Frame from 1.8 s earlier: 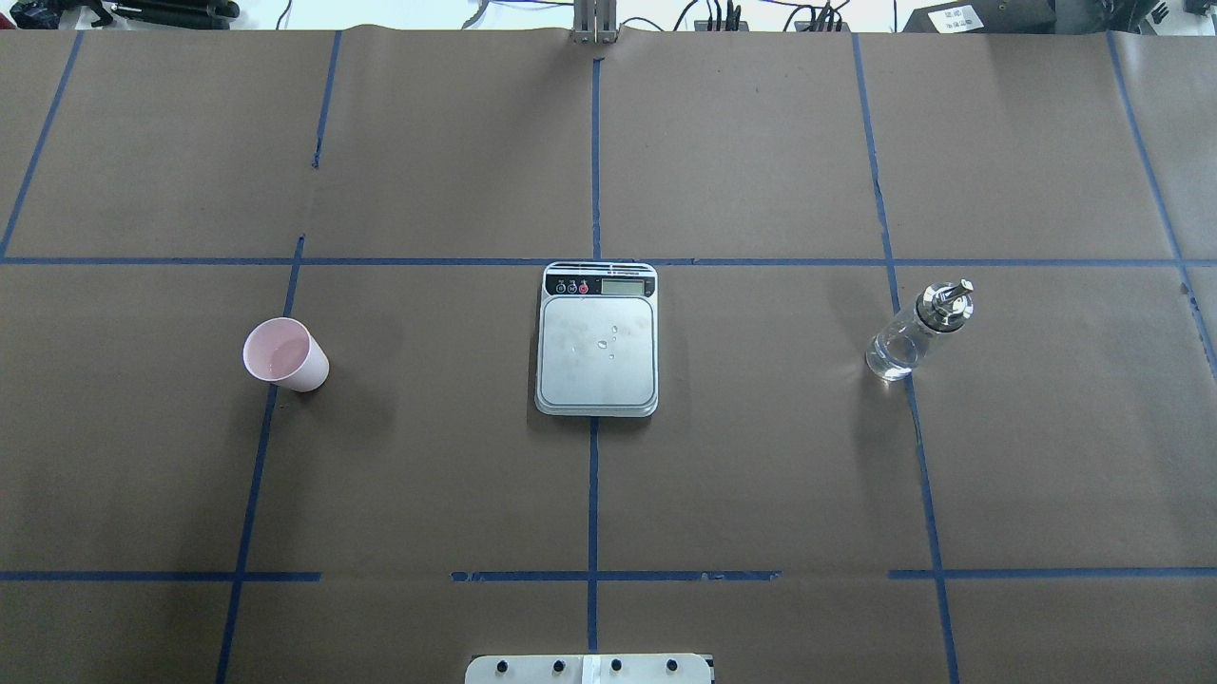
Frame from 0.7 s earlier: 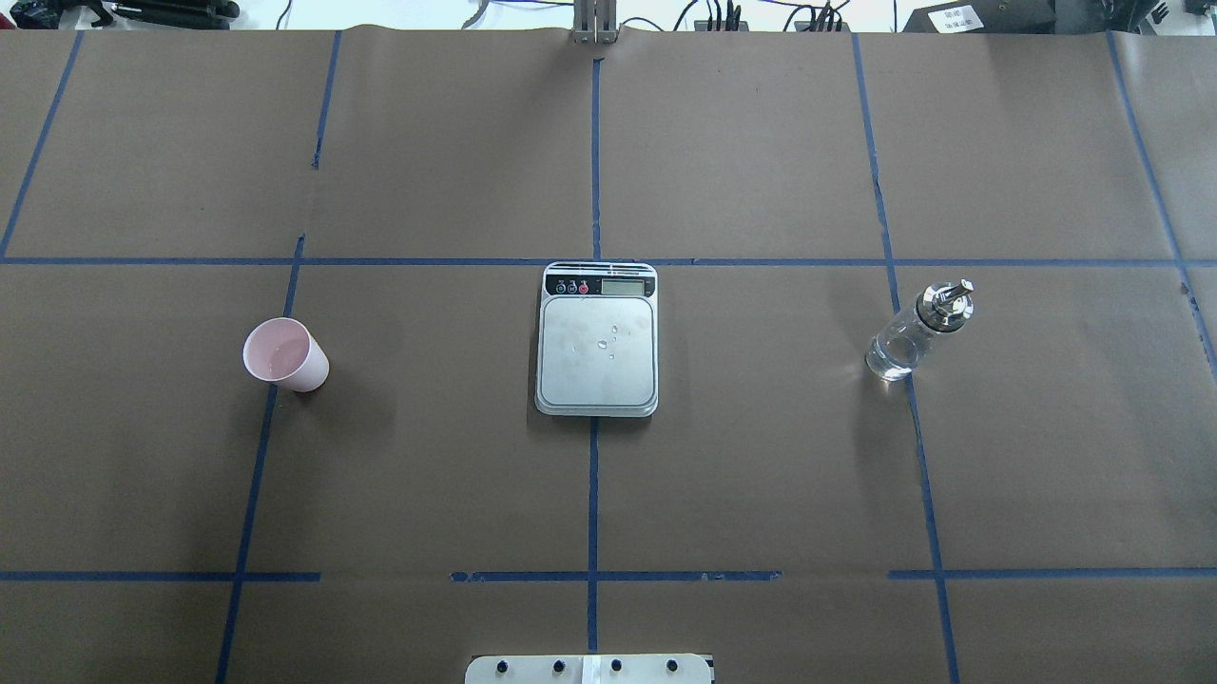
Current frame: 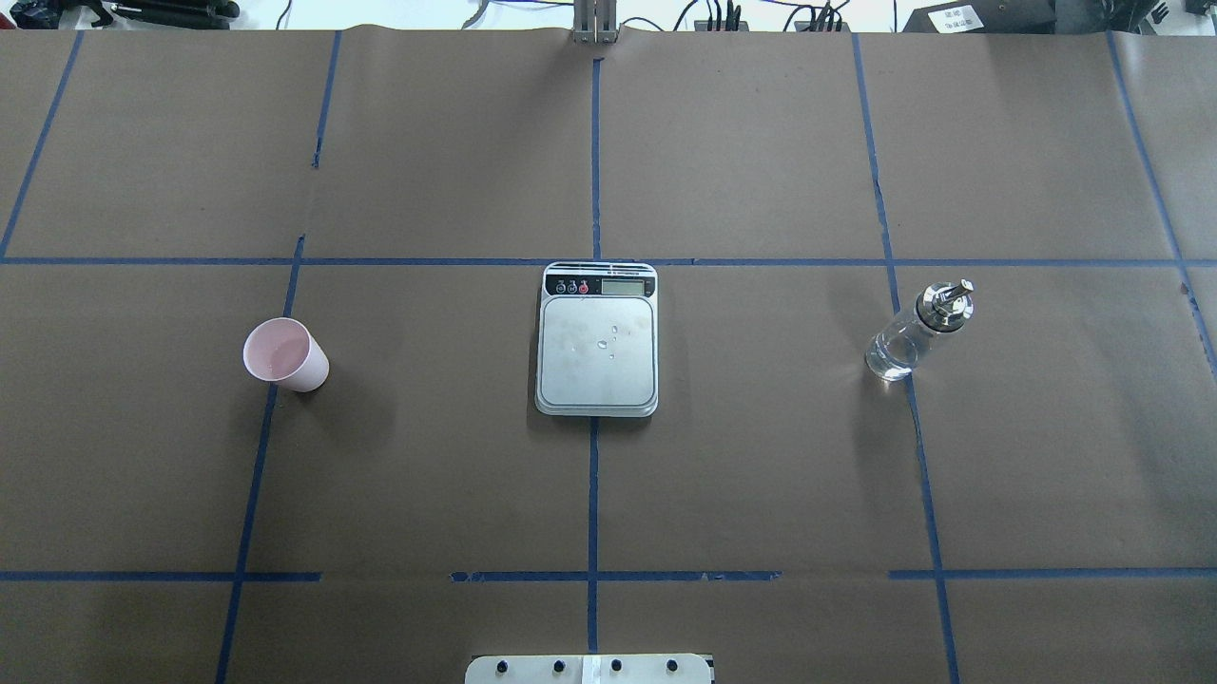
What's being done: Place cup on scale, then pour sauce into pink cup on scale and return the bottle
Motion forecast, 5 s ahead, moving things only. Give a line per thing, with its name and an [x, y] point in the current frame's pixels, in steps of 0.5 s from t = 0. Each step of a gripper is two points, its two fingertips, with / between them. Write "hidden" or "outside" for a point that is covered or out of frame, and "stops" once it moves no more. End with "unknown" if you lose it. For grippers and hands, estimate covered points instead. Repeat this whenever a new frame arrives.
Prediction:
pink cup: [285, 355] [285, 355] [285, 355] [285, 355] [285, 355] [302, 355] [402, 307] [526, 287] [584, 303] [597, 313] [597, 313]
left gripper: outside [91, 179]/[91, 192] [203, 274]/[203, 286] [250, 325]/[250, 338] [259, 343]/[253, 355] [277, 341]/[269, 352] [395, 278]/[383, 292] [529, 255]/[514, 270] [586, 275]/[569, 288] [597, 290]/[578, 301] [597, 292]/[575, 305]

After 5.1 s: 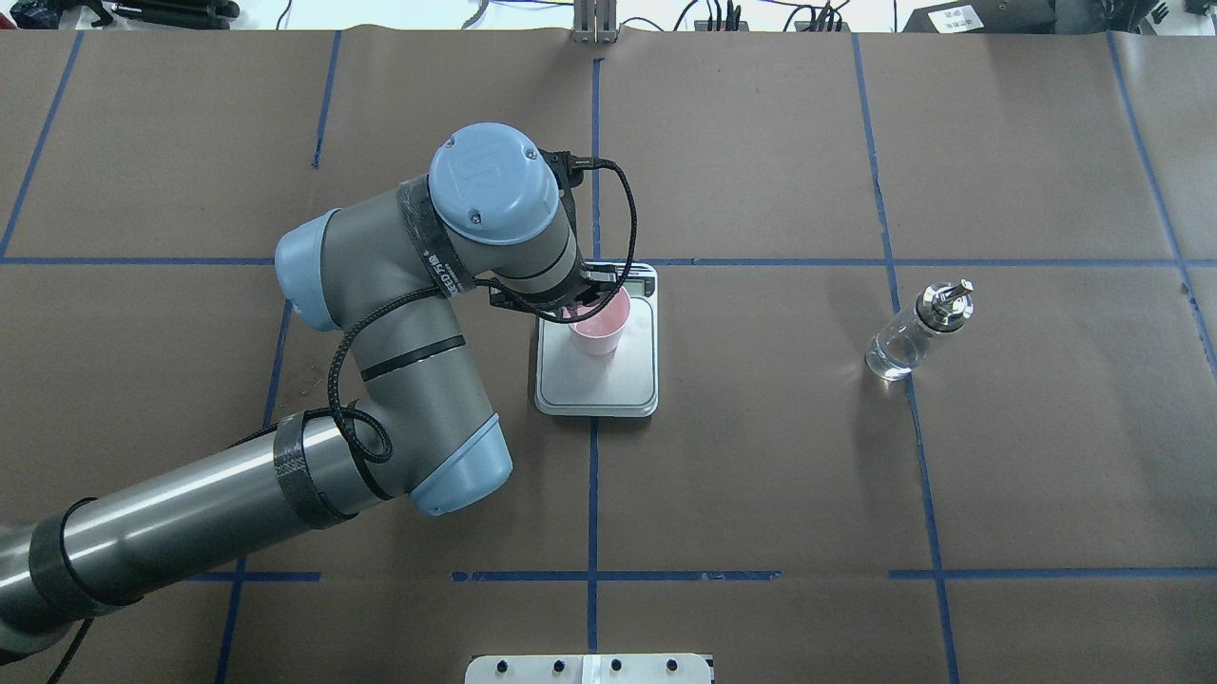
left gripper: [597, 293]/[574, 306] [594, 275]/[577, 290] [558, 254]/[547, 269] [533, 246]/[525, 262] [490, 236]/[481, 254] [424, 222]/[414, 239] [245, 186]/[235, 202] outside outside outside outside
right gripper: outside outside outside outside outside outside outside [1189, 201]/[1213, 198] [1143, 226]/[1173, 220] [1069, 266]/[1108, 257] [1023, 279]/[1057, 273]

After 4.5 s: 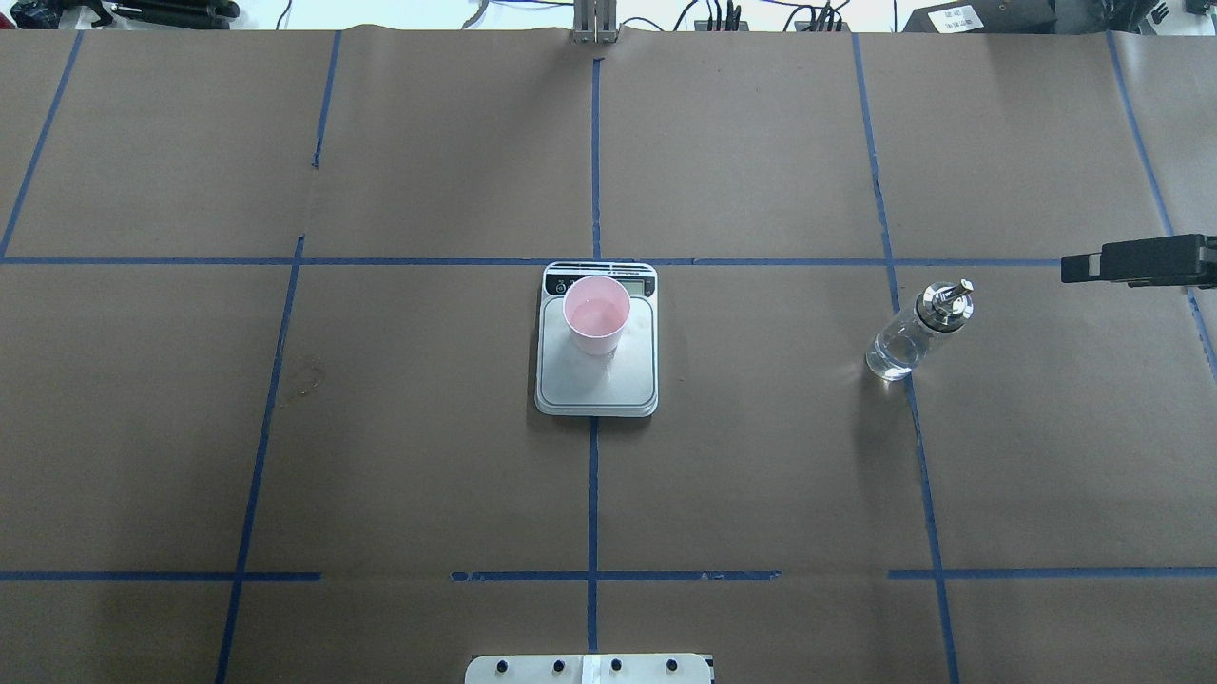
right gripper: [1063, 270]/[1103, 260] [1019, 280]/[1053, 274] [976, 290]/[1002, 288] [935, 299]/[955, 302] [916, 310]/[947, 308] [901, 322]/[954, 315] [891, 329]/[963, 318] [895, 332]/[977, 319] [904, 334]/[992, 319] [923, 345]/[1012, 328] [929, 354]/[1015, 344]

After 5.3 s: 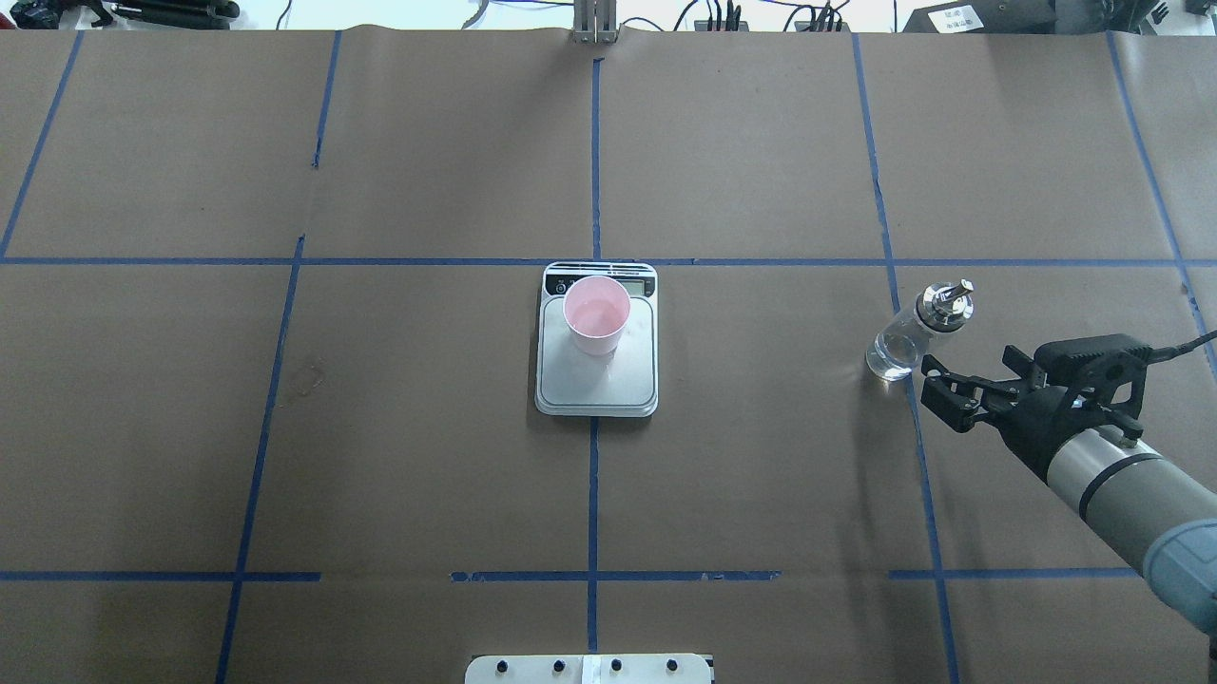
clear glass bottle with metal spout: [918, 331] [918, 331] [918, 331] [918, 331] [918, 331] [918, 331] [918, 331] [918, 329] [916, 326] [912, 322] [898, 315]
right gripper: [926, 363]/[1008, 353] [914, 378]/[991, 365] [899, 378]/[974, 364] [883, 375]/[958, 360] [874, 370]/[948, 355] [874, 360]/[949, 346] [872, 346]/[948, 338] [868, 337]/[944, 332] [868, 330]/[944, 328] [867, 324]/[943, 323] [854, 321]/[934, 313]

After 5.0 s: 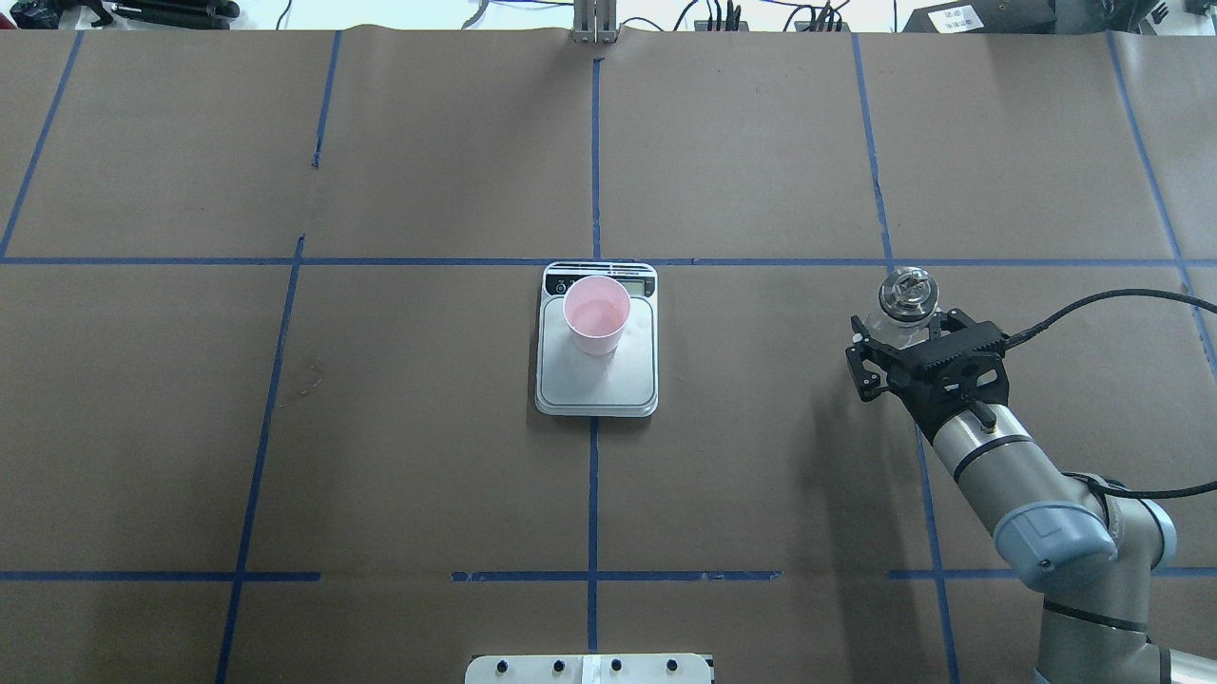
clear glass bottle with metal spout: [899, 315] [876, 308] [852, 300] [837, 275] [808, 256] [792, 257] [767, 272] [742, 275] [732, 268] [726, 260] [735, 250]
right gripper: [856, 321]/[936, 313] [835, 314]/[915, 299] [814, 308]/[894, 285] [806, 299]/[874, 260] [785, 279]/[850, 239] [779, 272]/[836, 235] [776, 285]/[811, 239] [767, 278]/[784, 239] [757, 269]/[772, 230] [750, 260]/[765, 220] [755, 246]/[771, 209]

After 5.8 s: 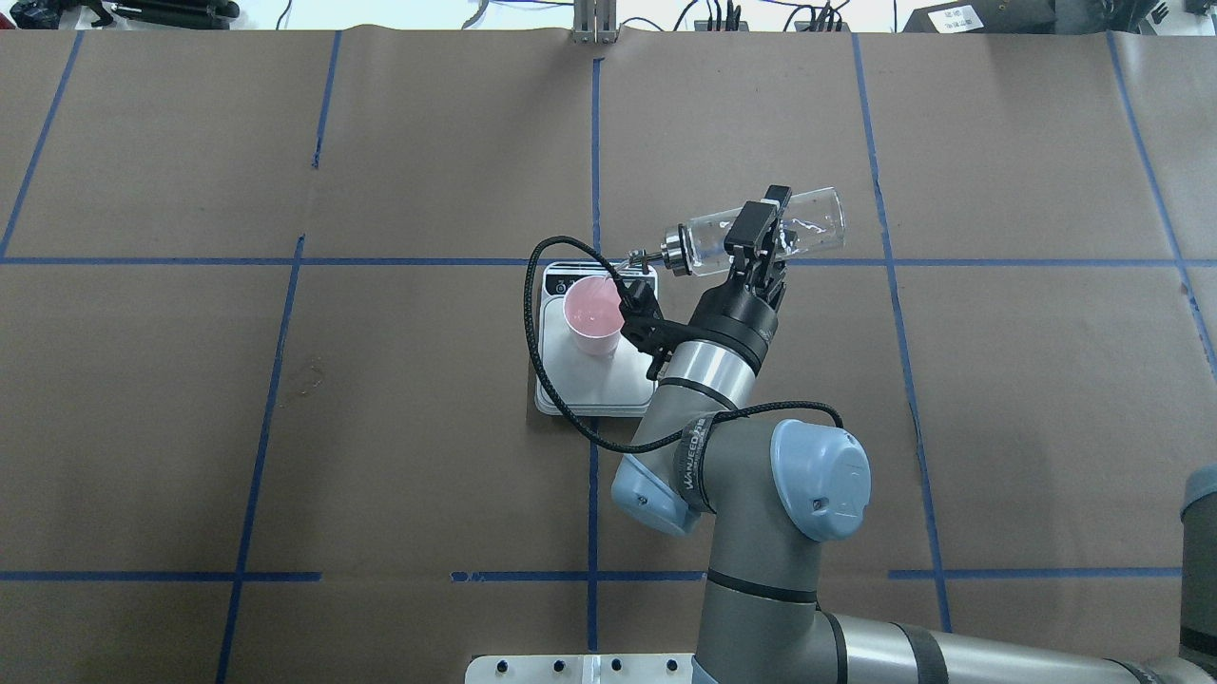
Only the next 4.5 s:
clear glass bottle with metal spout: [749, 234] [751, 233] [753, 232] [753, 232] [753, 232] [748, 244] [737, 262] [720, 269] [729, 273] [812, 295]
right gripper: [763, 224]/[780, 190] [765, 224]/[782, 189] [768, 224]/[785, 188] [768, 224]/[785, 188] [770, 223]/[787, 188] [768, 234]/[786, 200] [763, 257]/[781, 221] [738, 281]/[767, 240] [721, 297]/[774, 257] [773, 307]/[851, 297]

